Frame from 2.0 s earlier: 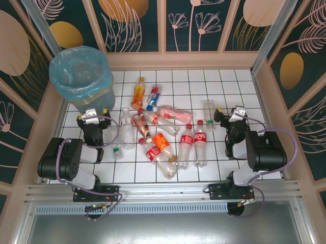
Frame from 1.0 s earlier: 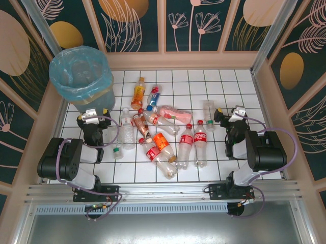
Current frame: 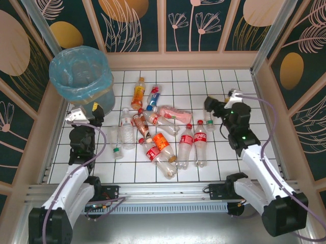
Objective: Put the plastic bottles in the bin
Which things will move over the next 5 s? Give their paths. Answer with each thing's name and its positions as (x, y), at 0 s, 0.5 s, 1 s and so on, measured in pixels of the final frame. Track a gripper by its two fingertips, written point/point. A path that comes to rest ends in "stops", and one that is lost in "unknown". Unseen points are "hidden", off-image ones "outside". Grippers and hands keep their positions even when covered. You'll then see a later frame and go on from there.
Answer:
clear cola bottle with red label: (201, 144) (201, 144) (201, 144) (202, 143) (193, 131) (169, 112) (155, 112) (152, 102) (122, 51) (97, 41) (89, 53)
robot's left gripper: (79, 107)/(95, 103) (97, 98)/(111, 96) (103, 92)/(117, 91) (99, 92)/(115, 91) (118, 72)/(130, 74) (141, 73)/(148, 80) (143, 80)/(147, 84) (139, 77)/(141, 78) (92, 21)/(97, 21) (69, 10)/(75, 8) (67, 24)/(72, 23)
robot's right gripper: (210, 97)/(225, 100) (196, 127)/(210, 131) (194, 141)/(207, 145) (197, 145)/(206, 148) (196, 134)/(203, 136) (168, 117)/(172, 115) (154, 118)/(157, 114) (152, 116)/(159, 109) (168, 98)/(182, 92) (155, 108)/(169, 104) (142, 112)/(156, 107)

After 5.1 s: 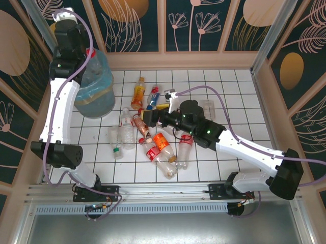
clear cola bottle with red label: (89, 56) (89, 71) (93, 75) (91, 81) (88, 87) hidden (88, 87) stops
clear cola bottle with red label: (185, 147) (185, 147) (185, 147) (185, 147) (185, 147) (185, 147) (185, 147) (187, 146) (191, 144) (190, 141) (183, 133)
robot's left gripper: (70, 28)/(75, 27) (75, 47)/(79, 46) (78, 55)/(82, 54) (76, 56)/(87, 52) (74, 53)/(85, 50) (75, 51)/(88, 49) (152, 89)/(164, 94) (161, 107)/(172, 111) (158, 106)/(170, 110) (165, 91)/(178, 96) (175, 97)/(186, 99)
robot's right gripper: (143, 112)/(156, 107) (146, 112)/(160, 107) (145, 112)/(159, 108) (144, 112)/(158, 109) (144, 114)/(158, 111) (160, 113)/(175, 111) (180, 143)/(196, 144) (181, 149)/(195, 152) (187, 149)/(195, 152) (187, 147)/(193, 149) (180, 141)/(185, 140)

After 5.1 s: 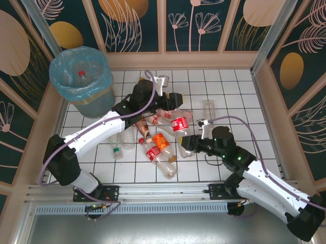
clear cola bottle with red label: (181, 131) (175, 117) (168, 103) (117, 62) (85, 58) (86, 73) (93, 83) stops
robot's left gripper: (173, 96)/(183, 97) (175, 95)/(179, 95) (166, 80)/(171, 80) (83, 15)/(91, 14) (42, 20)/(50, 17) (74, 55)/(80, 53) (79, 64)/(85, 62) (77, 63)/(87, 61) (74, 61)/(82, 58) (97, 57)/(106, 57) (132, 114)/(140, 117)
robot's right gripper: (180, 139)/(184, 139) (179, 135)/(183, 133) (176, 123)/(188, 118) (131, 109)/(144, 93) (121, 115)/(133, 98) (128, 119)/(142, 105) (125, 122)/(139, 110) (125, 123)/(139, 111) (126, 123)/(140, 112) (143, 121)/(154, 116) (147, 157)/(158, 150)

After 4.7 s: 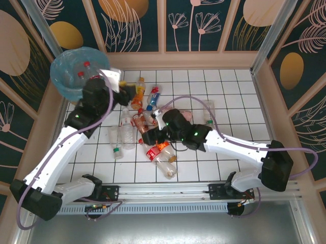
clear cola bottle with red label: (158, 159) (158, 159) (156, 161) (154, 161) (152, 151) (162, 121) (162, 115) (157, 119) (138, 95) (100, 67) (77, 69)
robot's left gripper: (125, 82)/(133, 84) (132, 119)/(140, 122) (129, 121)/(138, 123) (125, 118)/(135, 120) (120, 93)/(131, 96) (140, 81)/(148, 83) (150, 87)/(157, 90) (151, 88)/(152, 88) (135, 73)/(137, 73) (50, 15)/(56, 13) (50, 45)/(56, 43)
robot's right gripper: (143, 136)/(153, 130) (150, 162)/(162, 154) (153, 169)/(164, 160) (153, 170)/(162, 163) (150, 162)/(157, 157) (162, 129)/(169, 126) (159, 128)/(165, 124) (153, 132)/(157, 128) (150, 129)/(162, 120) (144, 125)/(156, 115) (139, 132)/(151, 120)

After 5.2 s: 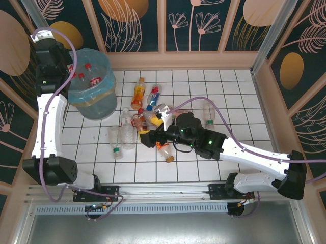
clear cola bottle with red label: (74, 75) (81, 86) (84, 88) (85, 90) (85, 91) (81, 93) stops
robot's left gripper: (48, 49)/(53, 47) (60, 63)/(65, 62) (66, 67)/(70, 66) (67, 73)/(71, 72) (69, 76)/(74, 75) (57, 69)/(73, 63) (48, 54)/(62, 49) (115, 77)/(127, 80) (130, 94)/(142, 100) stops
robot's right gripper: (139, 133)/(151, 121) (140, 135)/(152, 123) (140, 137)/(152, 125) (139, 140)/(150, 128) (137, 142)/(149, 130) (136, 142)/(147, 130) (135, 140)/(148, 128) (158, 118)/(172, 112) (164, 125)/(174, 119) (164, 130)/(175, 124) (165, 133)/(175, 126)

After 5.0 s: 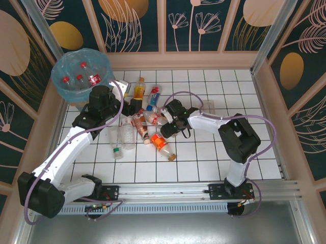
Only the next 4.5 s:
clear cola bottle with pale label: (159, 122) (159, 122) (161, 121) (160, 118) (158, 114) (157, 111) (154, 105) (120, 60) (83, 53) (87, 77)
robot's left gripper: (128, 93)/(141, 99) (128, 93)/(141, 99) (128, 92)/(141, 98) (125, 90)/(138, 92) (133, 86)/(142, 85) (137, 87)/(141, 86) (135, 83)/(136, 83) (87, 30)/(91, 29) (44, 24)/(50, 22) (71, 57)/(76, 56)
robot's right gripper: (165, 133)/(175, 126) (166, 134)/(174, 129) (168, 133)/(176, 128) (168, 127)/(176, 121) (166, 123)/(174, 116) (165, 127)/(171, 120) (161, 127)/(174, 116) (145, 122)/(158, 106) (123, 122)/(135, 104) (123, 130)/(135, 112)

